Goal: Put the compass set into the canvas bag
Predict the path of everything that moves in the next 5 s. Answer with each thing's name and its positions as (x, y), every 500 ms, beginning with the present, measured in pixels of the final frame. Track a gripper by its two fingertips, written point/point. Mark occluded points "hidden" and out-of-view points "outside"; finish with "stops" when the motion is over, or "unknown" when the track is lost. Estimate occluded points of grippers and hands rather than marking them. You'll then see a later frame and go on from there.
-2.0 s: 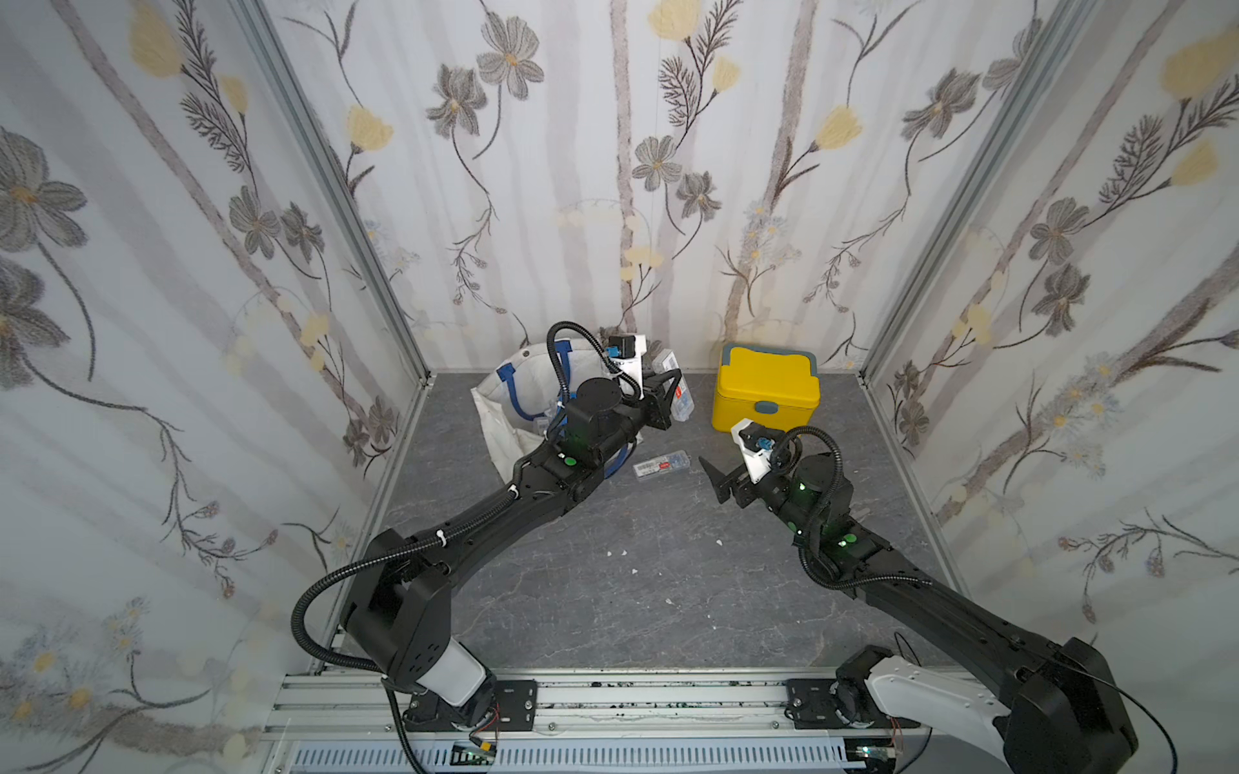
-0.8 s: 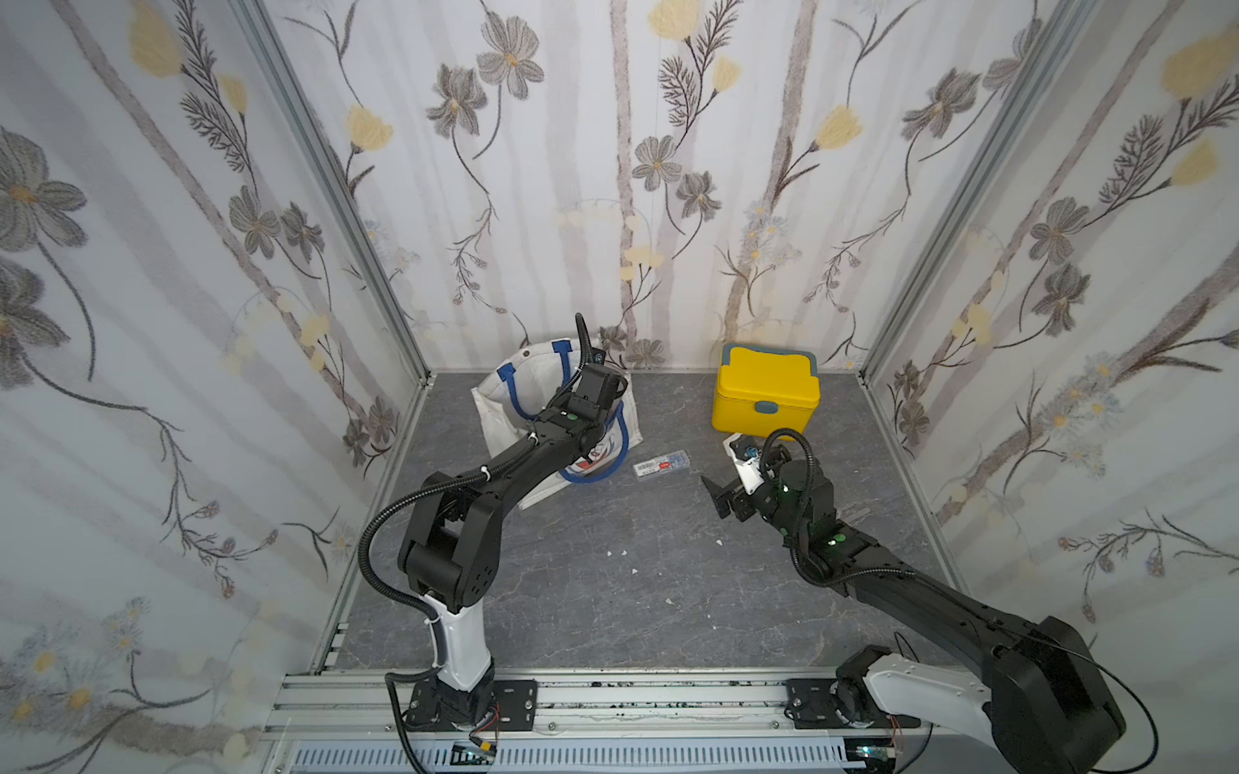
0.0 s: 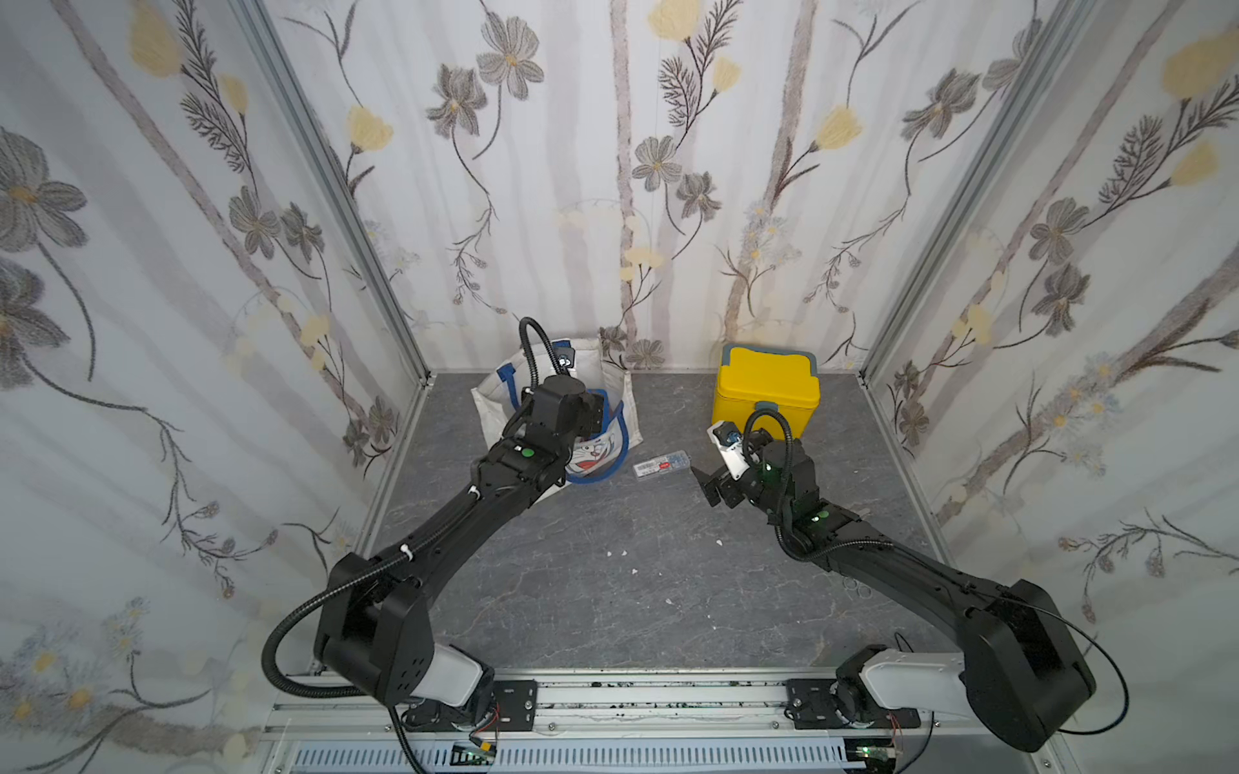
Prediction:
clear plastic compass case 2: (660, 464) (660, 464) (660, 464) (660, 464) (660, 464) (659, 474) (655, 481) (659, 474) (664, 450) (673, 422) (683, 420)
left gripper: (577, 393)/(608, 397) (600, 415)/(624, 416) (613, 429)/(632, 428) (610, 432)/(630, 429) (608, 433)/(629, 430) (606, 437)/(628, 433) (606, 437)/(627, 435) (603, 437)/(624, 433) (604, 432)/(625, 428) (628, 418)/(649, 418) (660, 410)/(682, 412)
right gripper: (689, 466)/(716, 453) (672, 478)/(690, 460) (662, 485)/(671, 463) (661, 483)/(666, 459) (659, 482)/(662, 457) (663, 496)/(671, 471) (666, 496)/(672, 477) (669, 490)/(676, 472) (674, 470)/(683, 452) (682, 445)/(695, 427) (691, 444)/(704, 426)

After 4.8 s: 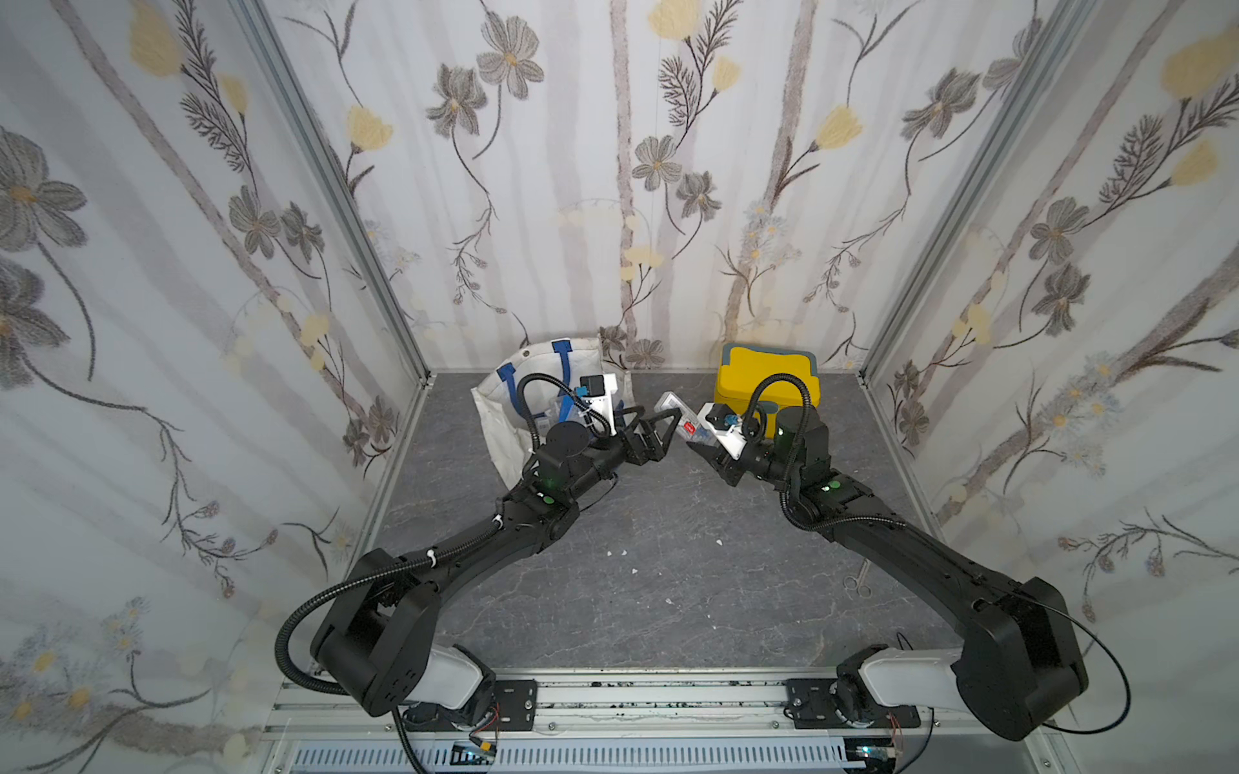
clear plastic compass case 2: (681, 420) (686, 421) (689, 422) (665, 400) (629, 368) hidden hidden hidden (583, 424) stops
left gripper: (654, 410)/(679, 412) (668, 409)/(687, 412) (679, 408)/(693, 412) (656, 388)/(668, 390) (604, 368)/(617, 368) (575, 390)/(593, 393) (578, 398)/(603, 404) (558, 398)/(586, 401) (508, 444)/(532, 437) (466, 474)/(487, 463) (463, 475)/(485, 464)
right gripper: (689, 443)/(703, 426) (692, 444)/(706, 427) (693, 448)/(710, 427) (690, 456)/(718, 428) (698, 455)/(725, 435) (702, 459)/(729, 439) (708, 463)/(735, 446) (735, 463)/(761, 453) (784, 473)/(809, 474) (795, 480)/(820, 486) (796, 473)/(821, 482)

